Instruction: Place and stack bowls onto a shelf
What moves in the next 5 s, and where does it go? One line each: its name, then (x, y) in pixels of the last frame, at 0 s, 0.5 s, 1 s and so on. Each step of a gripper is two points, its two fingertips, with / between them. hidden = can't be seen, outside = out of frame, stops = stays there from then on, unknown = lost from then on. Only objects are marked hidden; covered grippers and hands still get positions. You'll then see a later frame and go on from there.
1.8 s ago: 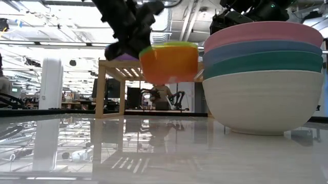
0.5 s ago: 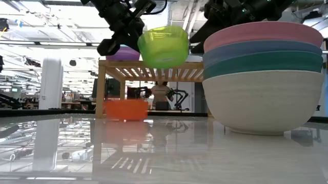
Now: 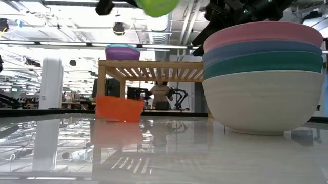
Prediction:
small orange bowl: (119, 109) (113, 109) (113, 110) (114, 110) (114, 110) (114, 110) (114, 110) (114, 110) (114, 110) (109, 108) (121, 56)
small lime green bowl: (157, 1) (126, 29) (125, 36) (124, 44) (123, 52) (123, 52) (123, 52) (123, 52) (123, 52) (123, 52) hidden
small yellow bowl: (156, 0) (126, 27) (125, 34) (124, 42) (123, 50) (123, 50) (123, 50) (123, 50) (123, 50) (123, 50) hidden
robot's left gripper: (142, 9)/(142, 9) (113, 29)/(113, 29) (111, 43)/(111, 43) (113, 49)/(113, 49) (109, 49)/(116, 46) (117, 2)/outside (116, 40)/(116, 32) (106, 82)/(104, 79) (106, 95)/(101, 95) (98, 119)/(94, 121) (124, 50)/(124, 50)
robot's right gripper: (193, 48)/(194, 59) (192, 48)/(194, 59) (193, 49)/(194, 59) (194, 51)/(195, 62) (195, 53)/(197, 64) (196, 54)/(197, 64) (195, 55)/(197, 65) (198, 59)/(200, 69) (200, 61)/(201, 70) stops

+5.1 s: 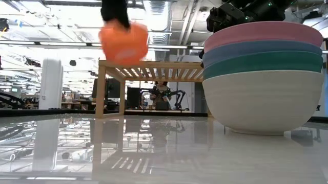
small orange bowl: (124, 43) (129, 4) (128, 29) (125, 39) (124, 44) (124, 48) stops
large pink bowl: (263, 57) (263, 57) (263, 57) (263, 57) (263, 57) (263, 57) (263, 57) (263, 57) (263, 57) (263, 57) (261, 49)
large blue bowl: (263, 73) (263, 73) (263, 73) (263, 73) (263, 73) (263, 73) (263, 73) (263, 73) (263, 73) (263, 73) (262, 65)
robot's left gripper: (130, 25)/(130, 25) outside (128, 31)/(128, 31) (126, 34)/(126, 34) (126, 39)/(126, 39) (120, 37)/(118, 35) outside outside outside (252, 17)/(237, 14) (239, 38)/(228, 35)
robot's right gripper: (200, 62)/(202, 71) (199, 62)/(202, 72) (199, 62)/(202, 72) (200, 64)/(203, 73) (200, 65)/(203, 74) (200, 64)/(203, 73) (219, 56)/(221, 65) (286, 63)/(284, 67) (300, 43)/(299, 51) stops

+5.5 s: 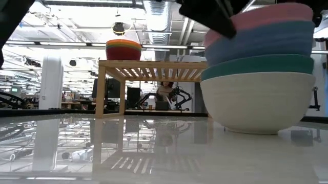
large pink bowl: (260, 41) (255, 21) (250, 29) (234, 19) (218, 31) (208, 47) (207, 51) (210, 51) stops
large blue bowl: (260, 56) (259, 37) (256, 50) (255, 55) stops
robot's left gripper: (234, 33)/(234, 33) outside (231, 11)/(231, 11) (232, 3)/(232, 3) (217, 24)/(217, 24) (211, 43)/(211, 43) (209, 47)/(209, 47) (206, 44)/(205, 45) (201, 26)/(202, 26) outside outside
robot's right gripper: (299, 42)/(299, 49) (298, 42)/(298, 49) (297, 42)/(298, 49) (297, 42)/(298, 49) (293, 43)/(295, 49) (294, 43)/(295, 49) (294, 43)/(295, 49) (293, 43)/(294, 49) (292, 42)/(293, 49) (288, 40)/(290, 48) (287, 39)/(289, 47)

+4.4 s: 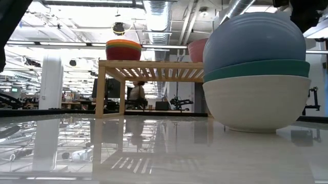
large blue bowl: (255, 55) (255, 55) (255, 55) (255, 55) (253, 29) (218, 0) (216, 12) (214, 24) (212, 35) (211, 39) (210, 42)
robot's left gripper: outside outside (255, 6)/outside (250, 34)/(244, 20) (246, 1)/(246, 0) outside (214, 4)/(214, 4) (216, 29)/(216, 29) (216, 29)/(216, 29) (214, 31)/(214, 31) (207, 16)/(208, 16)
robot's right gripper: (290, 41)/(292, 48) (287, 39)/(289, 47) (288, 40)/(289, 47) (289, 39)/(290, 47) (289, 39)/(290, 47) (285, 40)/(286, 47) stops

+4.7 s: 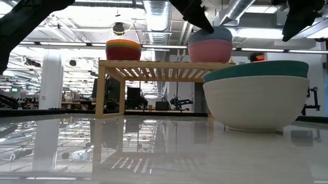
large blue bowl: (210, 40) (210, 43) (210, 46) stops
large teal bowl: (257, 89) (257, 89) (257, 89) (257, 89) (257, 89) (257, 89) (257, 89) (257, 89) (257, 89) (263, 90) (268, 86)
large white bowl: (257, 103) (257, 103) (257, 103) (257, 103) (257, 103) (257, 103) (257, 103) (257, 103) (257, 103) (263, 103) (267, 98)
robot's left gripper: (212, 30)/(212, 30) (209, 10)/(211, 11) (217, 18)/(219, 21) (220, 18)/(222, 20) (222, 14)/(223, 16) outside (249, 10)/outside (259, 57)/(248, 51) (259, 67)/(252, 62) (257, 64)/(256, 64) (251, 62)/(251, 62)

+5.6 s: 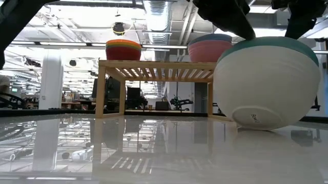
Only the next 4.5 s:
large teal bowl: (267, 78) (265, 82) (263, 86) (263, 86) (263, 86) (263, 86) (261, 86) (256, 82) (241, 45) (220, 11)
large white bowl: (266, 88) (265, 95) (263, 101) (263, 101) (263, 101) (263, 101) (261, 101) (257, 98) (270, 86) (282, 97)
robot's left gripper: (252, 36)/(252, 36) (247, 44)/(242, 39) (278, 31)/(278, 17) (306, 30)/outside (294, 27)/(326, 11) (298, 51)/outside (293, 69)/(313, 66) (301, 59)/(302, 59) (276, 11)/(276, 11) outside

